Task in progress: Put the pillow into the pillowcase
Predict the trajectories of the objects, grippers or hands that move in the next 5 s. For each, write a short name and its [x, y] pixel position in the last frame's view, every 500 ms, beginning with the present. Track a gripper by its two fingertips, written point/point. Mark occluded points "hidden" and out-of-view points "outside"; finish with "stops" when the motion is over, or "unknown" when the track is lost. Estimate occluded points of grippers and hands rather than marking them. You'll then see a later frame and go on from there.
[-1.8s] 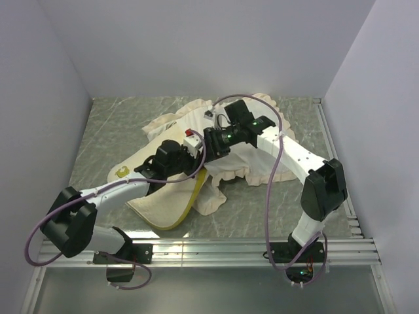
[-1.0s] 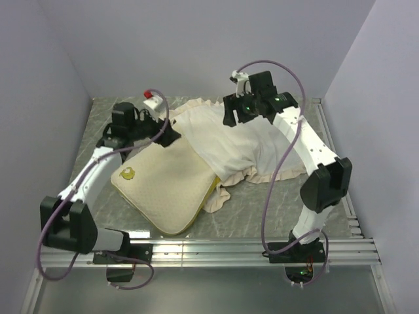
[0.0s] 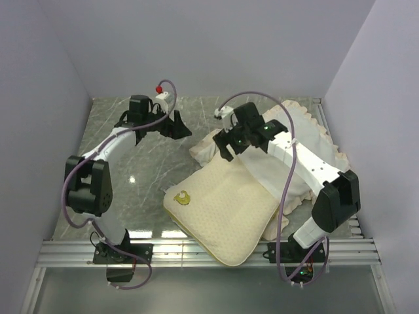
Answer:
cream pillow with yellow trim: [241, 194] [239, 193] [243, 190] [269, 164] [244, 171] [243, 174] [242, 177] [242, 178] [242, 178] [243, 176] [239, 168]
white ruffled pillowcase: [284, 160] [284, 159] [284, 160] [253, 136] [250, 134] [242, 135] [234, 135] [232, 135] [232, 135] [229, 137] [206, 145]
robot's left gripper: [181, 129]/[193, 134] [193, 139]/[205, 142] [206, 156]/[206, 156] [185, 156]/[185, 156] [180, 153]/[180, 153] [173, 175]/[176, 177] [174, 132]/[181, 132] [186, 163]/[186, 163] [176, 144]/[183, 147] [192, 140]/[192, 140] [182, 182]/[183, 184]
robot's right gripper: [222, 156]/[235, 143] [215, 175]/[224, 163] [234, 162]/[234, 162] [244, 139]/[244, 139] [221, 155]/[231, 146] [232, 151]/[243, 145] [215, 184]/[226, 173] [220, 181]/[220, 181] [234, 182]/[234, 182] [243, 188]/[244, 188] [247, 172]/[248, 172]

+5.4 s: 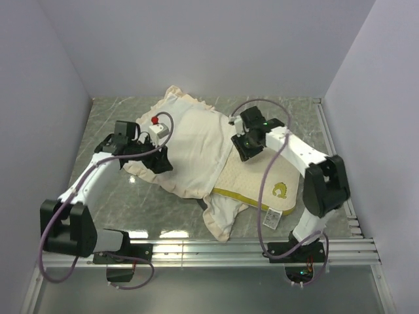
cream pillow with yellow trim: [234, 161] [234, 161] [234, 161] [234, 162] [234, 163] [233, 163] [215, 178] [195, 196] [195, 198] [195, 198] [200, 186]
white ruffled pillowcase: [185, 152] [185, 152] [185, 152] [185, 151] [183, 154] [183, 155] [167, 165] [147, 175] [146, 175] [148, 173] [160, 165]
robot's left gripper: [165, 160]/[173, 169] [203, 165]/[216, 182] [208, 176]/[213, 182] [230, 175]/[231, 176] [206, 181]/[212, 188] [194, 145]/[207, 157] [187, 107]/[203, 113] [196, 148]/[209, 154] [207, 152]/[218, 162] [214, 160]/[214, 160] [230, 157]/[230, 157]
robot's right gripper: [242, 160]/[248, 156] [241, 177]/[248, 177] [241, 181]/[245, 182] [235, 183]/[238, 184] [241, 153]/[253, 153] [247, 141]/[261, 137] [229, 164]/[229, 164] [226, 171]/[241, 167] [236, 188]/[242, 188] [236, 188]/[236, 188] [233, 178]/[233, 178]

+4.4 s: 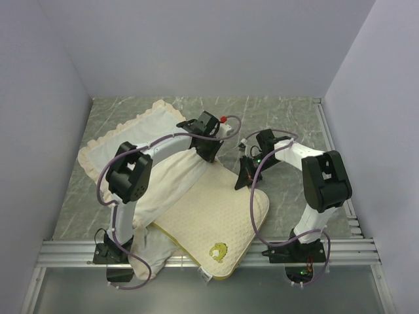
cream pillow with yellow trim: [194, 201] [199, 189] [206, 176] [221, 153] [218, 150] [218, 150] [215, 149] [208, 145] [200, 144] stops
white ruffled pillowcase: [146, 175] [157, 167] [169, 158] [181, 147] [179, 146] [179, 146] [177, 144] [169, 141] [161, 139] stops
robot's left gripper: [211, 160]/[213, 161] [227, 158]/[227, 158] [242, 142]/[242, 142] [190, 135]/[202, 143] [148, 167]/[163, 165] [154, 186]/[164, 177] [177, 175]/[178, 175] [191, 176]/[191, 176] [180, 178]/[188, 184] [182, 168]/[194, 188] [225, 160]/[239, 179]
robot's right gripper: [236, 189]/[236, 189] [233, 179]/[233, 179] [241, 149]/[241, 149] [252, 125]/[267, 129] [206, 177]/[219, 162] [209, 174]/[209, 174] [202, 173]/[202, 173] [198, 141]/[198, 141] [183, 159]/[183, 159] [184, 162]/[197, 161] [262, 128]/[275, 133]

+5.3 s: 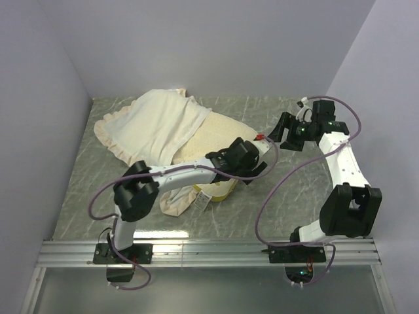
cream pillow with yellow trim: [198, 145] [196, 140] [186, 132] [185, 132] [183, 132] [186, 136] [191, 138] [190, 140] [193, 148] [199, 155] [203, 158]
white ruffled pillowcase: [160, 138] [159, 137] [164, 144] [163, 144] [167, 144] [172, 142] [172, 136] [170, 134] [175, 137] [182, 139] [187, 140]
robot's left gripper: [234, 156]/[250, 173] [233, 160]/[234, 160] [218, 124]/[218, 124] [217, 127]/[217, 127] [208, 123]/[208, 123] [209, 145]/[210, 145] [219, 167]/[219, 167] [212, 173]/[214, 174] [200, 152]/[210, 160] [217, 116]/[228, 127] [234, 145]/[235, 146]
robot's right gripper: [266, 139]/[280, 146] [271, 149]/[284, 155] [245, 159]/[254, 165] [219, 148]/[228, 155] [226, 148]/[226, 148] [265, 143]/[265, 143] [256, 157]/[266, 166] [250, 142]/[258, 148] [256, 159]/[256, 159] [262, 162]/[262, 162] [261, 169]/[261, 169]

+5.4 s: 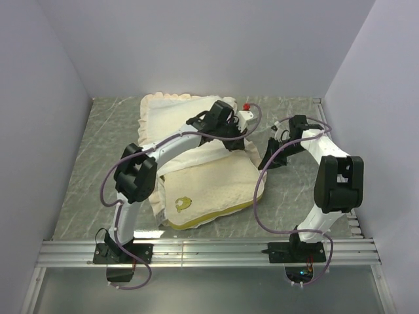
cream pillow with yellow trim: [208, 162] [209, 165] [230, 153] [232, 151] [228, 153] [225, 155] [221, 157] [218, 152] [220, 147] [219, 147] [214, 147]
white ruffled pillowcase: [192, 142] [197, 145] [207, 141] [207, 141] [199, 145] [190, 150] [183, 153] [187, 148] [193, 143] [193, 142] [189, 141]
robot's left gripper: [244, 149]/[244, 149] [232, 152]/[238, 161] [186, 136]/[197, 145] [186, 150]/[193, 156] [196, 177]/[200, 182] [221, 114]/[232, 121] [228, 124]/[236, 127] [251, 132]/[251, 132] [233, 127]/[245, 133] [183, 166]/[196, 174] [198, 190]/[198, 190]
robot's right gripper: [259, 169]/[259, 169] [263, 170]/[263, 170] [285, 133]/[294, 136] [279, 160]/[290, 166] [265, 153]/[273, 157] [262, 146]/[274, 152] [260, 154]/[267, 157] [253, 157]/[253, 158] [266, 146]/[275, 150] [249, 163]/[265, 162] [249, 181]/[251, 182]

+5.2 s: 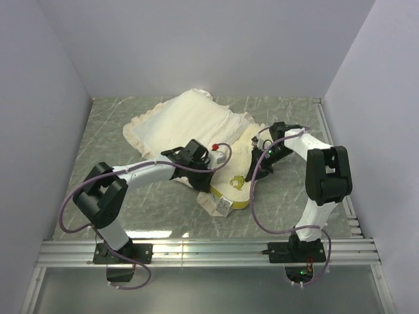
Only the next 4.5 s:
cream pillow with yellow trim: [212, 147] [203, 157] [209, 158] [209, 158] [208, 158] [206, 159] [208, 156] [216, 151] stops
white ruffled pillowcase: [188, 141] [177, 152] [179, 154] [179, 154] [178, 154] [176, 153] [185, 148] [191, 143] stops
robot's left gripper: [209, 192]/[209, 192] [219, 194]/[221, 200] [176, 109]/[191, 115] [192, 109]/[206, 114] [221, 113]/[235, 119] [230, 127]/[230, 127] [256, 136]/[256, 136] [248, 141]/[257, 144] [214, 129]/[227, 140] [223, 144]/[223, 144]
robot's right gripper: [246, 181]/[246, 181] [241, 190]/[241, 190] [253, 161]/[265, 161] [255, 150]/[266, 154] [255, 153]/[255, 153] [252, 155]/[252, 155] [246, 158]/[246, 158] [266, 153]/[267, 153] [267, 135]/[268, 136] [232, 156]/[232, 156]

